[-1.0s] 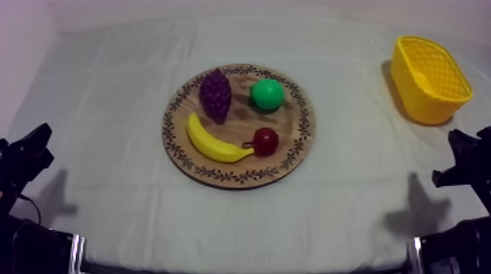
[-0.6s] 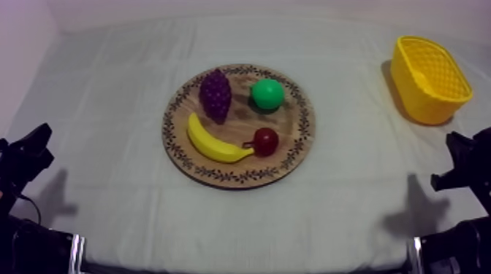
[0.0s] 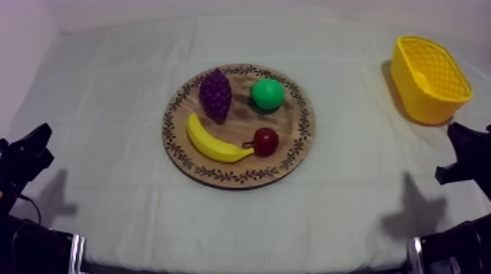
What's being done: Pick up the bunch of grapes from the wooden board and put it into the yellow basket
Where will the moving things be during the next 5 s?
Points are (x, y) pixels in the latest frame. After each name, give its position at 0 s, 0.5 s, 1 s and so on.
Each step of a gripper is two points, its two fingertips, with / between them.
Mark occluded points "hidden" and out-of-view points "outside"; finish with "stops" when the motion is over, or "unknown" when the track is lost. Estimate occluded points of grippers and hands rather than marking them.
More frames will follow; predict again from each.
purple bunch of grapes: (216, 96) (216, 96) (216, 96) (216, 96) (216, 96) (216, 96) (216, 96) (216, 95) (218, 92) (219, 89) (239, 62)
robot's right gripper: (456, 131)/(456, 131) (451, 81)/(452, 80) (389, 19)/(389, 19) outside outside (221, 18)/(225, 17) (198, 40)/(243, 26) (192, 71)/(243, 54) (195, 92)/(239, 76) (201, 98)/(231, 85) (219, 65)/(251, 53)

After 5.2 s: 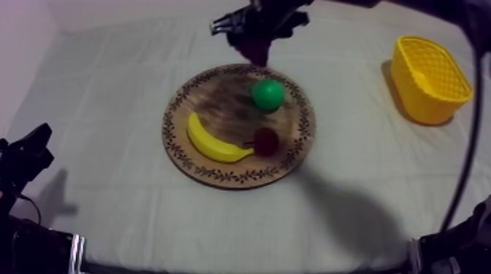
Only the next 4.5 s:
purple bunch of grapes: (252, 45) (343, 2) (403, 13) (448, 28) (440, 55) (435, 75) (429, 90) stops
robot's right gripper: (236, 44)/(270, 33) outside outside (434, 19)/(462, 23) (426, 48)/(454, 49) (421, 43)/(457, 45) (455, 20)/(485, 24) (478, 38)/outside (475, 94)/outside (466, 134)/(469, 134)

